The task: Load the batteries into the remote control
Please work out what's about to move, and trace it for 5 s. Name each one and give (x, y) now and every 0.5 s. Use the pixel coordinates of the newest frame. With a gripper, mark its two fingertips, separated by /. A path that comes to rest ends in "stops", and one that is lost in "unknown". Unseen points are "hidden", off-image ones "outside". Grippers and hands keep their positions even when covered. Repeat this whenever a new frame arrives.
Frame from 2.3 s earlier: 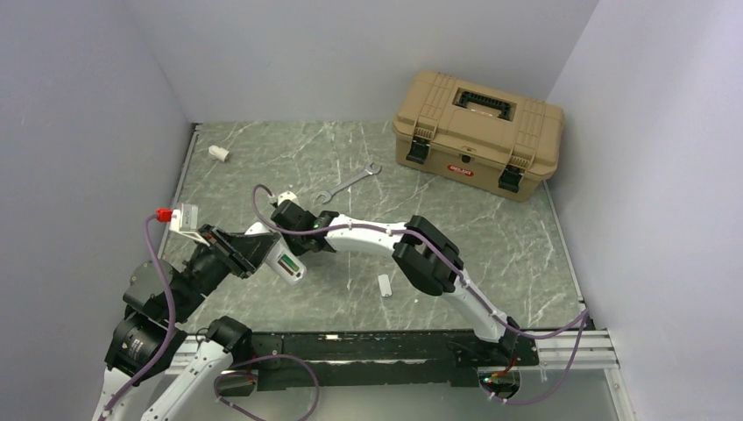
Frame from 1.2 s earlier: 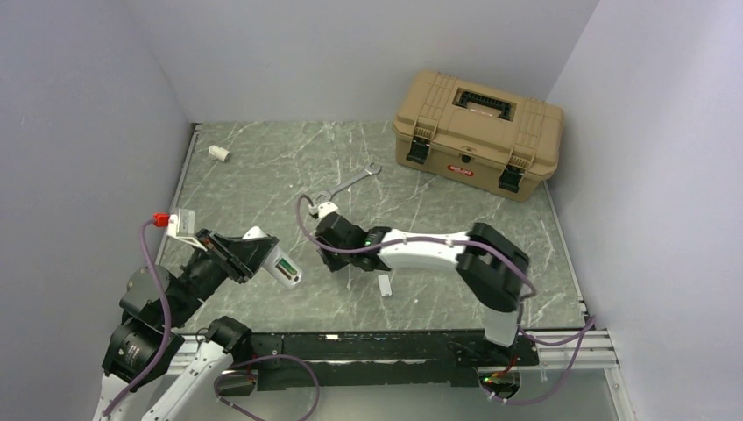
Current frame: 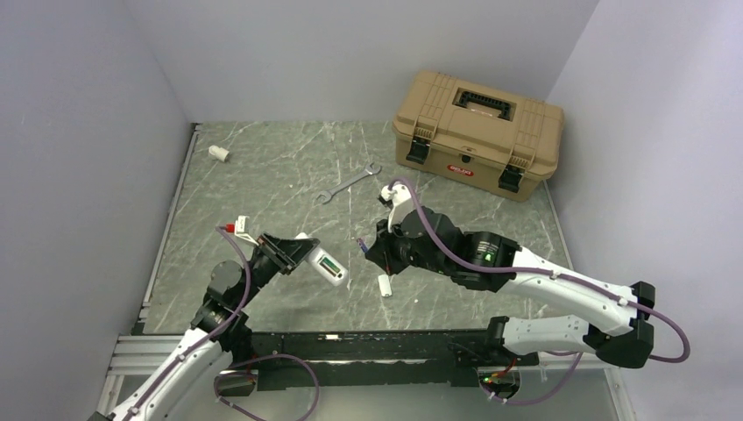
white remote control: (323, 259) (330, 263) (334, 267) (334, 269) (334, 269) (334, 269) (334, 269) (334, 269) (334, 269) (334, 270) (338, 275)
blue-purple battery: (363, 247) (351, 262) (345, 272) (343, 274) (342, 274) (341, 274) (341, 275) (341, 276) (341, 276) (341, 277) (346, 283)
robot's left gripper: (315, 240)/(317, 239) (323, 244)/(324, 242) (328, 249)/(330, 246) (329, 250)/(331, 248) (330, 250)/(332, 248) (330, 250)/(332, 248) (330, 250)/(332, 247) (330, 249)/(332, 247) (331, 250)/(332, 248) stops
robot's right gripper: (369, 253)/(369, 252) (357, 267)/(358, 266) (350, 277)/(351, 276) (348, 284)/(349, 283) (349, 285)/(350, 284) (349, 283)/(350, 282) (349, 281)/(350, 280) (349, 281)/(351, 279) (348, 282)/(353, 278) (345, 283)/(352, 277) (348, 275)/(355, 266)

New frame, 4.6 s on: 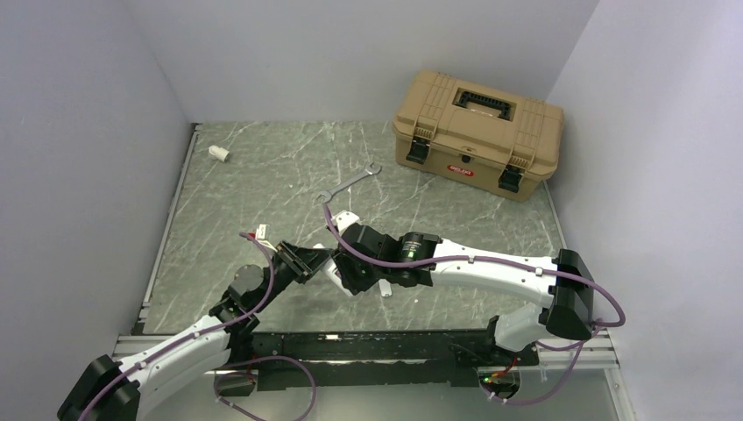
white remote control: (334, 270) (339, 278) (343, 291) (345, 298) stops
blue-purple battery: (341, 277) (346, 287) (346, 303) (347, 311) stops
robot's left gripper: (331, 251)/(332, 249) (335, 258)/(336, 256) (345, 272)/(346, 270) (349, 278)/(350, 276) stops
robot's right gripper: (344, 283)/(352, 277) (350, 279)/(358, 265) (364, 312)/(362, 290) (361, 338)/(354, 322) (354, 337)/(346, 323) (350, 332)/(343, 318) (349, 326)/(342, 312) stops

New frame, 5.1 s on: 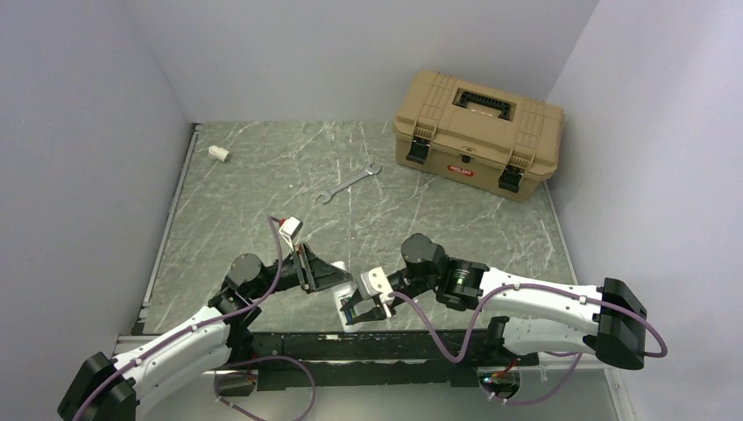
robot's right gripper: (346, 322)/(341, 310) (344, 322)/(339, 311) (342, 320)/(338, 310) (342, 320)/(338, 309) (342, 319)/(338, 309) (335, 306)/(332, 297) (337, 306)/(335, 295) (342, 306)/(339, 289) (356, 285)/(366, 262) (354, 304)/(365, 287) (348, 309)/(358, 295)

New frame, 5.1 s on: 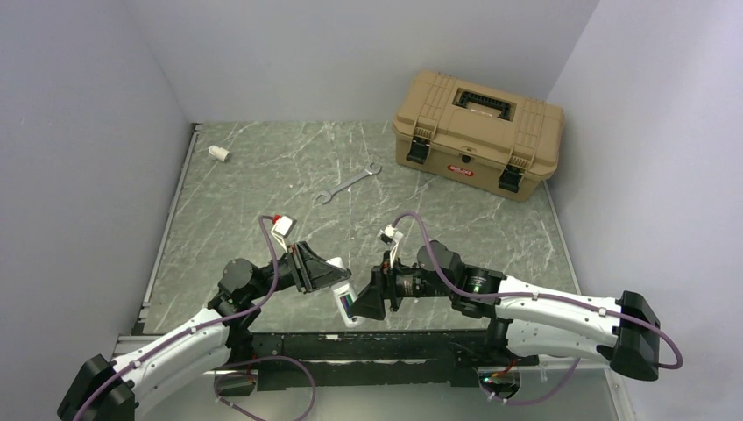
robot's left gripper: (350, 271)/(349, 272) (349, 270)/(349, 271) (349, 270)/(349, 271) (346, 270)/(346, 271) (344, 269)/(345, 270) (344, 271)/(344, 271) (343, 270)/(343, 270) (338, 271)/(340, 270) stops
robot's right gripper: (348, 309)/(358, 296) (346, 309)/(354, 299) (347, 308)/(351, 302) (345, 308)/(349, 303) (343, 308)/(348, 303) (343, 309)/(348, 303) (342, 310)/(350, 301) (354, 287)/(373, 272) (381, 291)/(403, 287) (380, 290)/(398, 287) (380, 289)/(394, 287)

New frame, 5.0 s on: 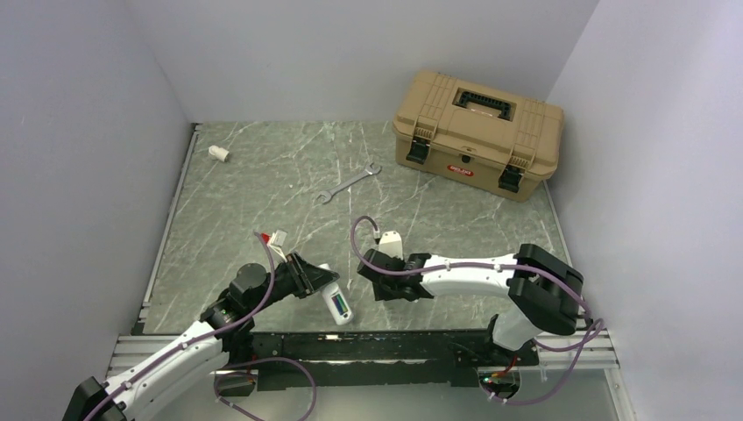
white remote control: (334, 294) (334, 294) (336, 294) (335, 292) (332, 290) (331, 292) (326, 293) (321, 291) stops
white battery cover: hidden hidden (370, 314) (370, 315) (368, 316) (368, 316) (362, 315) (355, 306) (352, 290) (353, 280) (353, 277)
robot's left gripper: (334, 275)/(337, 274) (334, 275)/(337, 274) (335, 274)/(338, 273) (336, 273)/(339, 272) (332, 270)/(334, 269) (329, 273)/(332, 271) (324, 273)/(327, 272) (315, 271)/(318, 269) stops
robot's right gripper: (380, 289)/(393, 287) (379, 289)/(390, 287) (386, 290)/(395, 287) (385, 283)/(394, 279) (383, 300)/(386, 299) (382, 326)/(383, 325) (366, 324)/(367, 323) (356, 314)/(356, 313) (354, 298)/(354, 297) (353, 285)/(354, 285) (357, 280)/(358, 280)

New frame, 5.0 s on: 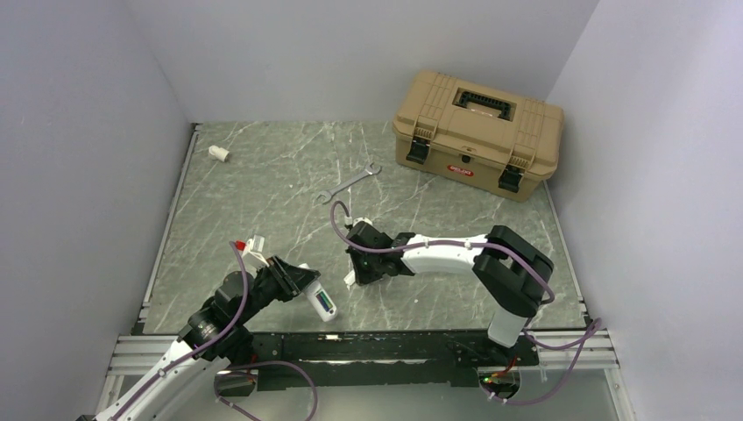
robot's right gripper: (357, 280)/(358, 280) (345, 264)/(346, 264) (350, 265)/(351, 265) (359, 265)/(359, 265) (373, 278)/(374, 278) (369, 287)/(370, 287) (367, 281)/(382, 272) (358, 296)/(373, 280) (358, 294)/(369, 279) (358, 291)/(365, 281) (358, 291)/(364, 282)

